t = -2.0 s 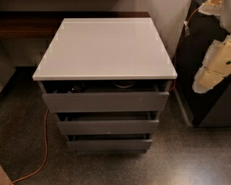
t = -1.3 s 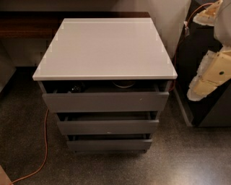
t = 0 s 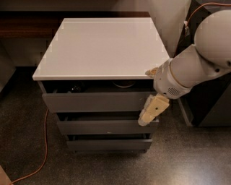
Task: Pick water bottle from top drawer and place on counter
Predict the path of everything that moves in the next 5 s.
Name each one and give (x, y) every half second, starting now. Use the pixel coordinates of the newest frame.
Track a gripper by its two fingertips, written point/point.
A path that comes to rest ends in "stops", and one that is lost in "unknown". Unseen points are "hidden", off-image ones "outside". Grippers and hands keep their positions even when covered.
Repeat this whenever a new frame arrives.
grey drawer: (106, 92) (106, 92) (106, 92) (106, 92) (106, 92) (106, 92) (106, 92) (106, 92) (106, 92) (106, 95) (105, 99)
clear plastic water bottle: (80, 84) (80, 84) (80, 84) (80, 84) (80, 84) (80, 84) (80, 84) (80, 84) (80, 84) (80, 86) (79, 92)
white paper bowl: (124, 78) (124, 78) (124, 78) (124, 78) (124, 78) (124, 78) (124, 78) (124, 78) (124, 78) (124, 81) (124, 87)
robot gripper: (141, 124)/(146, 73) (136, 130)/(137, 82) (135, 132)/(135, 84) (135, 133)/(133, 87) (136, 130)/(132, 88) (137, 125)/(131, 86) (135, 122)/(128, 85) (131, 120)/(125, 84) (126, 113)/(122, 88) (123, 108)/(122, 94) (123, 113)/(123, 100)

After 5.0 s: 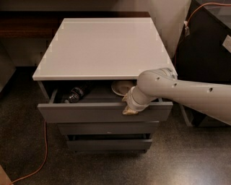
grey drawer: (105, 99) (105, 105) (105, 109) (104, 113) (104, 114) (105, 116) stops
clear plastic water bottle: (79, 92) (78, 99) (78, 104) (77, 109) (74, 110) (71, 111) stops
white paper bowl: (124, 87) (125, 94) (126, 99) (125, 103) (126, 104) (126, 106) stops
yellow sponge: hidden (106, 83) (107, 85) (106, 88) (107, 89) (107, 91) stops
robot gripper: (123, 113)/(123, 100) (122, 122)/(122, 110) (120, 128)/(120, 117) (119, 134)/(119, 123) (119, 135)/(119, 124) (118, 137)/(119, 127) (118, 138)/(119, 129) (117, 137)/(117, 114) (119, 139)/(117, 92) (116, 127)/(108, 85) (110, 121)/(94, 86)

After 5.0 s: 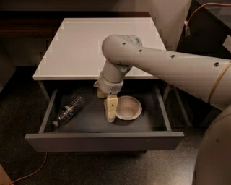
robot gripper: (110, 121)/(94, 86) (108, 120)/(87, 88) (108, 120)/(87, 88) (102, 116)/(79, 88) (101, 115)/(77, 88) (101, 115)/(77, 88) (101, 115)/(77, 88) (100, 115)/(75, 88) (96, 116)/(68, 89) (92, 117)/(62, 90) (89, 116)/(56, 91)

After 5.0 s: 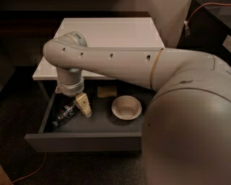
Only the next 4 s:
clear plastic water bottle: (70, 111) (70, 111) (70, 111) (70, 111) (70, 111) (70, 110) (71, 109) (70, 116) (63, 114)
robot gripper: (89, 116)/(56, 91) (86, 115)/(53, 95) (84, 116)/(51, 97) (83, 117)/(50, 98) (82, 118)/(49, 99) (76, 115)/(61, 104) (75, 112)/(69, 106) (82, 112)/(78, 109) (84, 112)/(82, 109)

